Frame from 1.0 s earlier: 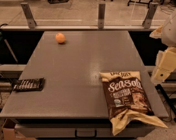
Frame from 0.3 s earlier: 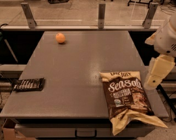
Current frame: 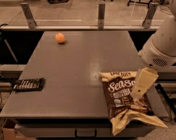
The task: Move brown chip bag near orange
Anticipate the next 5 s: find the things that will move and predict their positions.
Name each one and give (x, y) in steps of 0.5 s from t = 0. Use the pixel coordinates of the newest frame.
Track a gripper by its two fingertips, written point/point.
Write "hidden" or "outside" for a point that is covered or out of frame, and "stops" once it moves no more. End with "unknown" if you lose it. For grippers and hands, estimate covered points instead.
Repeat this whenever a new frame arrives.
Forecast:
brown chip bag: (127, 99) (128, 99) (128, 99) (131, 96) (132, 92) (132, 85) (129, 73) (117, 57) (100, 36) (89, 32) (86, 34)
robot gripper: (134, 97)/(138, 54) (125, 98)/(133, 63) (122, 93)/(129, 73) (124, 90)/(127, 81) (124, 84)/(126, 80) (125, 75)/(126, 72) (123, 64)/(125, 61) (114, 49)/(115, 47) (99, 29)/(100, 27) (88, 27)/(89, 25) (84, 29)/(84, 27)

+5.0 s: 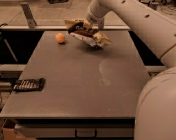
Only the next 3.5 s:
brown chip bag: (86, 34) (89, 36) (91, 39) (90, 41) (89, 42) stops
robot gripper: (84, 29)/(84, 27) (85, 32)/(86, 30) (86, 36)/(87, 33) (85, 39)/(85, 28) (83, 43)/(84, 23) (85, 42)/(86, 16) (92, 32)/(97, 4) (102, 25)/(108, 1)

